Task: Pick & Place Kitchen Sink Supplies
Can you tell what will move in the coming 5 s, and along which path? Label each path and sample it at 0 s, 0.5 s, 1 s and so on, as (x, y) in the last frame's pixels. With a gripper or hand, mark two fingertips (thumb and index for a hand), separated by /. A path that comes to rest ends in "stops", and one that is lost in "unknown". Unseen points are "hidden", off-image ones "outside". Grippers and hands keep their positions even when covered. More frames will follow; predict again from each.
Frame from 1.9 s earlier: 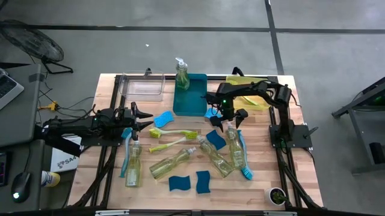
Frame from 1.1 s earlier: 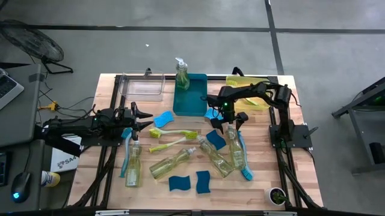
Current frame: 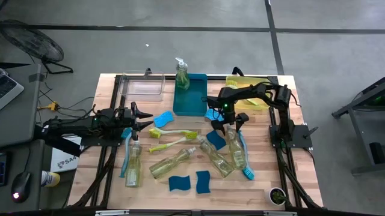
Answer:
clear soap pump bottle: (236, 148) (236, 148) (236, 148) (236, 148) (235, 145) (236, 139) (233, 130) (225, 116) (215, 99) (203, 80) (196, 79)
robot's right gripper: (226, 135)/(238, 132) (227, 137)/(238, 134) (227, 137)/(237, 134) (227, 136)/(236, 133) (226, 132)/(236, 129) (227, 126)/(236, 122) (226, 119)/(233, 114) (220, 109)/(225, 102) (211, 92)/(216, 84) (197, 74)/(202, 65) (191, 75)/(194, 65)

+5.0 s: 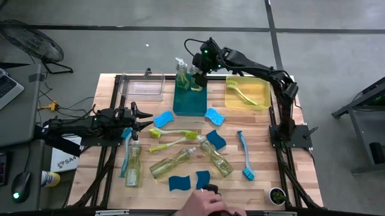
human hand: (220, 215)/(229, 209) (224, 213)/(229, 203) (227, 212)/(228, 199) (228, 211)/(227, 197) (229, 212)/(227, 198) (229, 212)/(227, 199) (228, 212)/(225, 199) (227, 214)/(224, 201) (227, 215)/(228, 204) (225, 215)/(231, 207) (224, 215)/(233, 210)
robot's right gripper: (191, 75)/(194, 65) (190, 75)/(191, 65) (191, 77)/(192, 67) (191, 75)/(194, 65) (191, 73)/(195, 64) (191, 69)/(196, 61) (191, 69)/(197, 61) (188, 71)/(195, 64) (190, 74)/(196, 66) (190, 74)/(197, 66) (197, 78)/(204, 70)

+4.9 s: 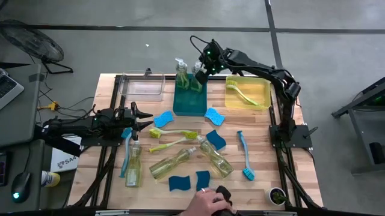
robot's right gripper: (196, 77)/(203, 69) (207, 86)/(216, 79) (219, 90)/(228, 81) (216, 109)/(223, 98) (216, 122)/(227, 114) (208, 136)/(220, 129) (224, 145)/(237, 144) (238, 151)/(252, 149) (238, 153)/(251, 151) (243, 152)/(253, 149) (248, 150)/(252, 148)

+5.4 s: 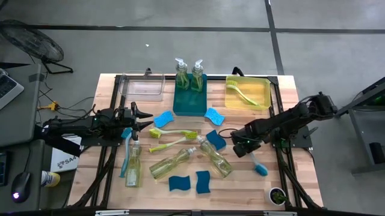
blue dish brush: (253, 156) (249, 138) (250, 108) (251, 91) (252, 88) (253, 95) stops
robot's right gripper: (249, 149)/(251, 148) (243, 134)/(244, 133) (247, 101)/(248, 100) (246, 84)/(247, 83) (249, 84)/(250, 83) (248, 92)/(249, 90) (247, 93)/(249, 91) (243, 95)/(247, 90) (240, 94)/(245, 90) (241, 93)/(246, 90) (238, 95)/(241, 93)

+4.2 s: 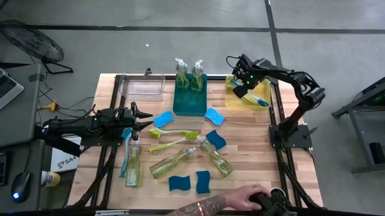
human hand: (260, 208)/(269, 195) (255, 211)/(265, 202) (249, 214)/(260, 209) (245, 215)/(257, 213) outside outside outside outside outside outside outside
robot's right gripper: (241, 93)/(246, 89) (240, 93)/(245, 91) (234, 98)/(237, 96) (228, 108)/(230, 105) (230, 105)/(232, 102) (224, 119)/(226, 115) (220, 120)/(224, 116) (219, 122)/(224, 116) (221, 122)/(224, 120) (227, 122)/(227, 122) (224, 116)/(224, 116)

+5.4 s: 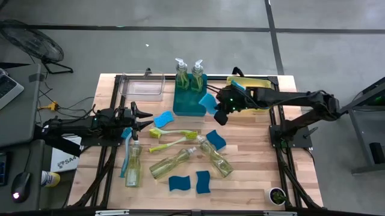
light blue sponge: (209, 104) (197, 97) (192, 92) (191, 89) (191, 87) (190, 88) (189, 89) (188, 89) (189, 89) (187, 87) (187, 86)
robot's left gripper: (153, 116)/(153, 122) (150, 109)/(151, 114) (150, 97)/(152, 102) (165, 84)/(168, 90) (182, 82)/(184, 88) (181, 80)/(183, 86) (183, 79)/(185, 84) (185, 84)/(185, 85) (183, 82)/(186, 90) (183, 81)/(187, 89) (184, 85)/(184, 86)
robot's right gripper: (214, 107)/(214, 107) (203, 101)/(203, 101) (189, 93)/(189, 93) (189, 91)/(189, 91) stops

